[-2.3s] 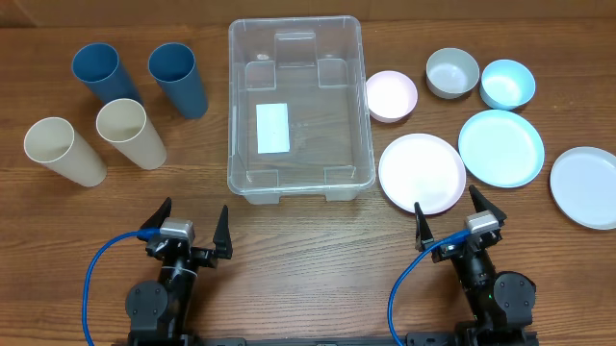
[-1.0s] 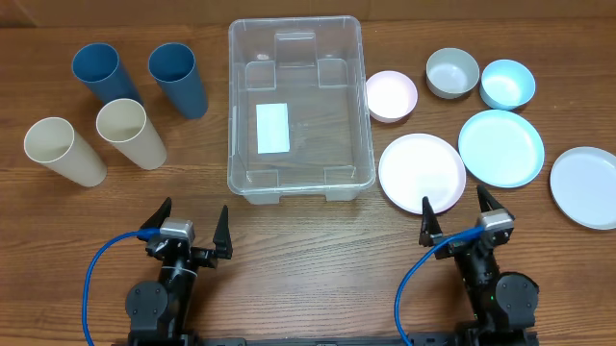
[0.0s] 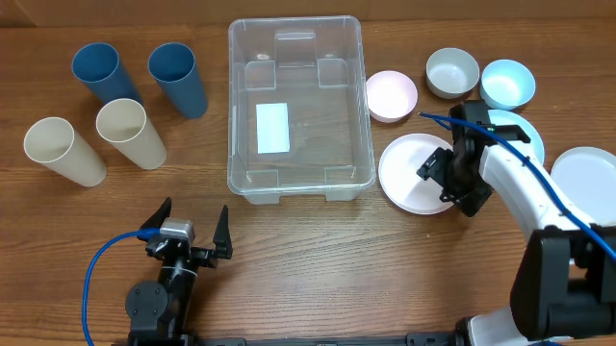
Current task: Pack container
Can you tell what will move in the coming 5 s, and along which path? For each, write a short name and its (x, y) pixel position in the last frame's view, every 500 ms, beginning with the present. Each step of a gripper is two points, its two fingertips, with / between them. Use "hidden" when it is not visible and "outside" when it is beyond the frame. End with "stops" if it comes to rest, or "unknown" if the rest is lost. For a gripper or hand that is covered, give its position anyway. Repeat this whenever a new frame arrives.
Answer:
pink plate: (422, 174) (422, 174) (417, 173) (424, 160) (440, 118) (352, 79) (303, 122) (301, 140) (307, 146) stops
robot's right gripper: (429, 185)/(463, 209) (435, 201)/(455, 220) (444, 212)/(444, 213) (451, 212)/(451, 212) (480, 148)/(480, 148) (399, 79)/(399, 79) (342, 132)/(342, 132) (337, 143)/(349, 144) (336, 146)/(350, 146) (447, 95)/(481, 111) (497, 166)/(519, 190)

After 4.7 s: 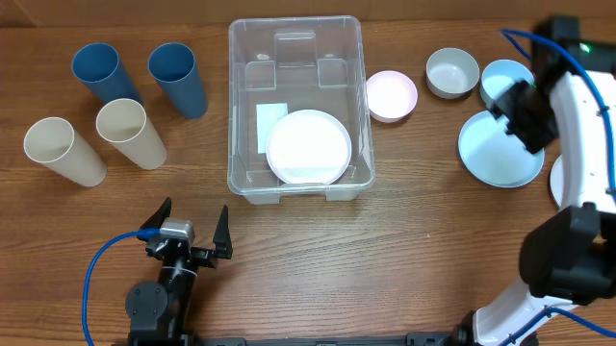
light blue plate: (501, 148) (501, 148) (473, 149) (476, 127) (441, 93) (327, 128) (309, 143) stops
grey plate: (592, 187) (592, 187) (592, 187) (592, 187) (592, 187) (592, 187) (592, 187) (592, 187) (592, 187) (592, 187) (529, 144)
robot's right gripper: (499, 126)/(528, 149) (489, 176)/(508, 199) (494, 192)/(495, 192) (505, 178)/(505, 178) (395, 108)/(396, 108) (342, 134)/(342, 134) (334, 138)/(369, 138) (498, 84)/(536, 111) outside (603, 220)/(610, 248) (585, 233)/(587, 240)

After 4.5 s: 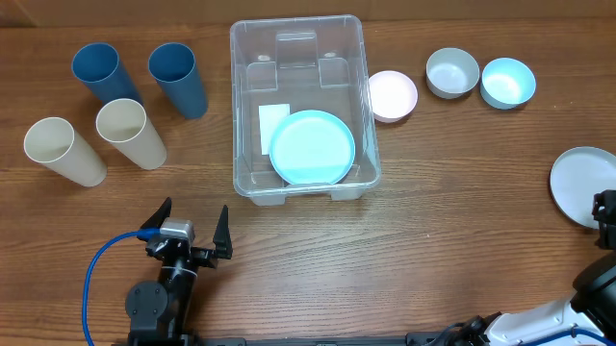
grey plate: (592, 187) (529, 144) (466, 102) (402, 59) (315, 127) (312, 146) stops
robot's right gripper: (603, 220)/(610, 248) (585, 233)/(587, 240) (566, 182)/(567, 182) (445, 87)/(445, 87) (359, 139)/(359, 139) (345, 152)/(363, 153) (399, 100)/(421, 104) (394, 154)/(411, 156) (377, 151)/(397, 154) (403, 110)/(425, 124) (408, 129)/(412, 132)

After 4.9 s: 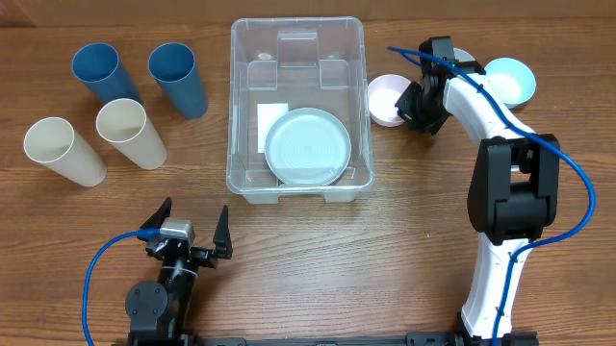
pink bowl: (392, 100) (363, 79) (334, 59) (324, 56) (334, 70) (334, 70) (333, 71) (332, 72) (323, 78) stops
robot's right gripper: (405, 124)/(411, 129) (435, 87)/(435, 87) (359, 40)/(359, 40) (349, 56)/(349, 56) (349, 58)/(362, 57) (340, 57)/(345, 56) (336, 65)/(341, 64) (341, 69)/(350, 68) (342, 77)/(348, 76) (325, 22)/(354, 23) (468, 57)/(490, 79)

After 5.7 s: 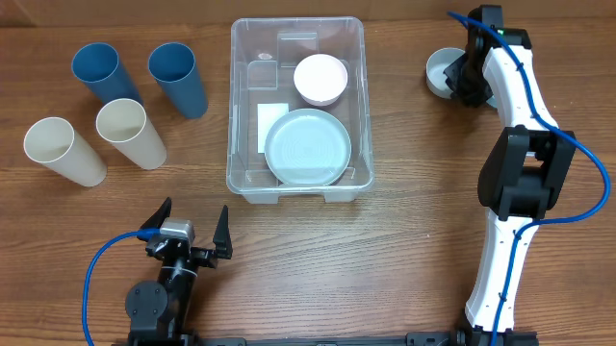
grey bowl: (452, 73) (454, 47) (444, 30) (389, 52) (333, 74) (322, 77) stops
light blue bowl: (507, 84) (507, 84) (507, 84) (507, 84) (507, 84) hidden (507, 84) (505, 86) (500, 90) (496, 95) (440, 58)
robot's right gripper: (457, 98)/(465, 106) (459, 103)/(459, 103) (463, 27)/(463, 27) (350, 35)/(351, 35) (330, 66)/(363, 70) (323, 26)/(366, 30) (547, 22)/(581, 55) (529, 91)/(554, 120) (503, 114)/(514, 125) (509, 125)/(509, 126) (453, 19)/(454, 19)

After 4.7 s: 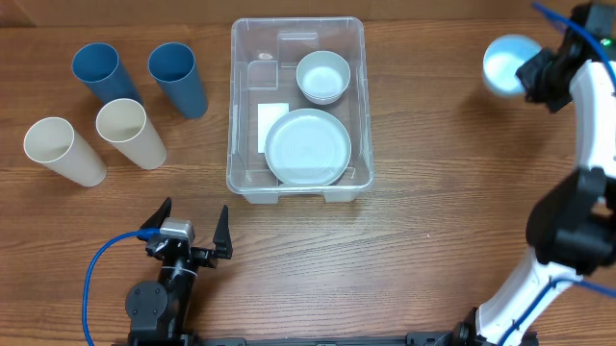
light blue bowl: (512, 64) (392, 54) (321, 58) (322, 75) stops
cream cup: (131, 134) (131, 134) (131, 134) (131, 134) (131, 134) (131, 134) (131, 134) (131, 134) (131, 134) (130, 116) (128, 87)
robot's left gripper: (172, 200)/(224, 206) (172, 200)/(224, 206) (172, 200)/(224, 206) (172, 200)/(224, 206) (158, 202)/(211, 203) (180, 197)/(231, 207) (167, 143)/(225, 160) (137, 101)/(198, 98) (104, 116)/(156, 100) (148, 124)/(150, 124) (122, 96)/(122, 96)
robot's right gripper: (528, 88)/(528, 88) (380, 26)/(381, 26) (333, 61)/(352, 66) (325, 67)/(352, 71) outside/(605, 2) outside stops

